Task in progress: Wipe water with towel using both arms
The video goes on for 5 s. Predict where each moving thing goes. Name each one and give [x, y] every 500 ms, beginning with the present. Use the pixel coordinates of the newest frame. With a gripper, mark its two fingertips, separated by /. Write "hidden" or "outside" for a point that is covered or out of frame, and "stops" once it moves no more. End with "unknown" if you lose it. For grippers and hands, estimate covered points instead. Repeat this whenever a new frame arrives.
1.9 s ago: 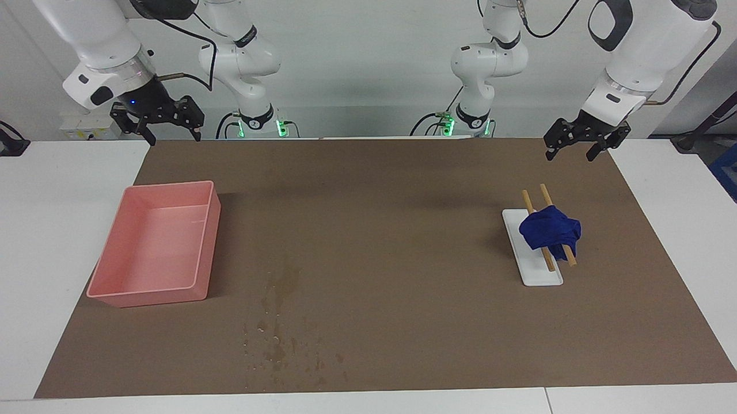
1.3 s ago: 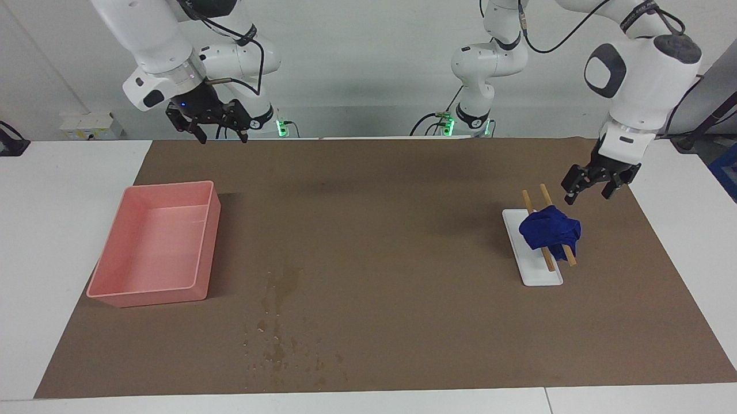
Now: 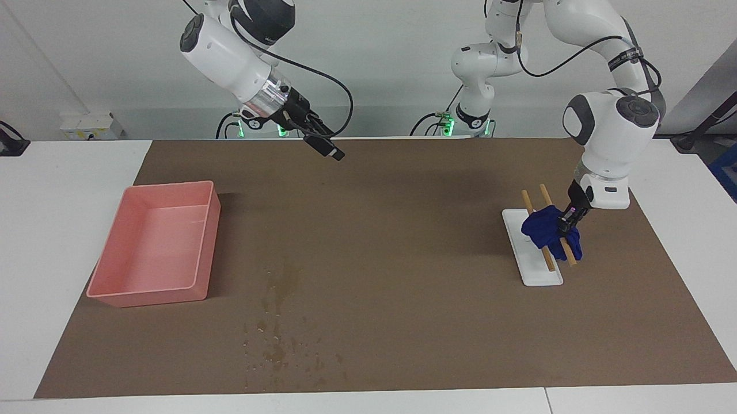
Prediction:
dark blue towel: [552, 231] [531, 215] [500, 200] [434, 189] [395, 176] [385, 170] [382, 171] [376, 170] [369, 167] [358, 166] [317, 177]
robot's left gripper: [564, 233]/[571, 227] [549, 214]/[552, 209] [468, 192]/[471, 188] [414, 180]/[417, 176] [392, 168]/[395, 163] [382, 163]/[384, 157] [383, 163]/[385, 157] [382, 163]/[385, 156] [403, 176]/[418, 159] [464, 195]/[489, 183] [542, 170]/[577, 166]
robot's right gripper: [330, 138]/[340, 157] [354, 139]/[362, 159] [362, 134]/[375, 152] [367, 144]/[375, 165] [379, 157]/[380, 181] [387, 161]/[389, 185] [390, 169]/[393, 180] [391, 173]/[392, 178] [390, 166]/[393, 169] [363, 163]/[368, 165] [313, 168]/[319, 168]

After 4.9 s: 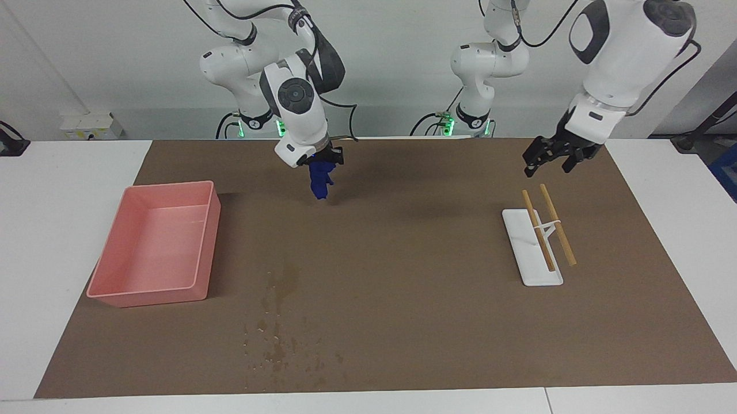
dark blue towel: [321, 176] [300, 179] [267, 173] [259, 161] [266, 160] [274, 167] [276, 172] [276, 182] [280, 203] [286, 232] [290, 257]
robot's left gripper: [530, 174]/[565, 169] [542, 162]/[578, 162] [536, 163]/[573, 163] [545, 153]/[583, 154] stops
robot's right gripper: [320, 167]/[326, 167] [288, 171]/[293, 169] [254, 163]/[260, 161] [252, 147]/[258, 146] [264, 152]/[269, 151] [278, 161]/[283, 160] [278, 167]/[283, 166] [277, 186]/[283, 185] [280, 212]/[286, 210] [285, 234]/[290, 233] [290, 260]/[295, 258]

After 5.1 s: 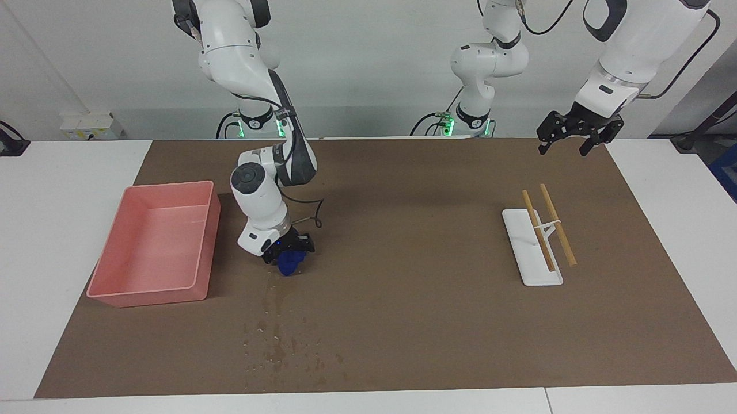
dark blue towel: [290, 260] [279, 283] [265, 302] [257, 317] [274, 317] [300, 312] [316, 310] [294, 315] [270, 316] [258, 315] [270, 309]
robot's right gripper: [290, 262]/[296, 261] [281, 286]/[287, 284] [267, 303]/[273, 301] [257, 321]/[263, 319] [261, 330]/[268, 328] [303, 324]/[309, 323] [325, 316]/[331, 316] [296, 324]/[302, 321] [264, 324]/[270, 320] [258, 325]/[261, 321] [268, 319]/[273, 315]

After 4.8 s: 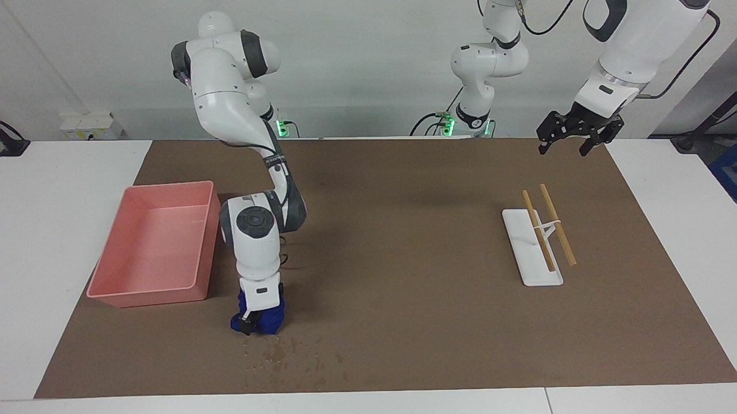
dark blue towel: [258, 314] [282, 303] [301, 291] [320, 285] [314, 290] [299, 294] [271, 263] [208, 203] [133, 175] [150, 209] [149, 223]
robot's right gripper: [260, 324]/[264, 320] [285, 308]/[290, 306] [306, 295]/[311, 294] [331, 290]/[335, 290] [325, 296]/[329, 295] [300, 299]/[305, 297] [274, 266]/[279, 264] [208, 201]/[214, 198] [132, 171]/[138, 168] [147, 208]/[153, 206] [127, 214]/[153, 202]

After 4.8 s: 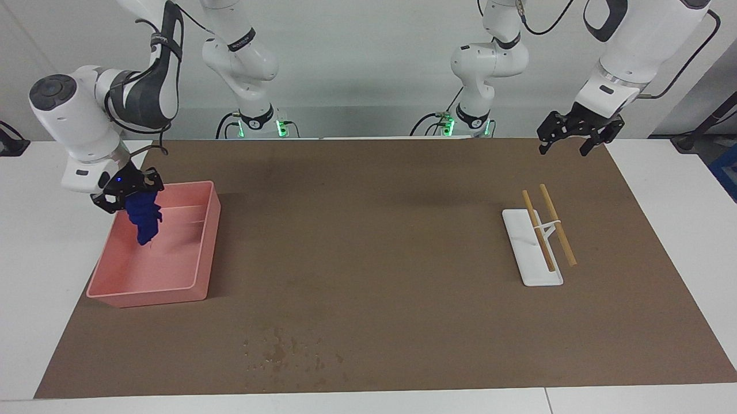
dark blue towel: [143, 214] [162, 242] stops
robot's right gripper: [135, 212]/[149, 205] [120, 197]/[162, 180] [123, 144]/[169, 129] [159, 144]/[203, 135] [180, 153]/[223, 144] [204, 158]/[244, 150] [200, 152]/[240, 146] [193, 161]/[234, 155] [186, 165]/[227, 161] stops

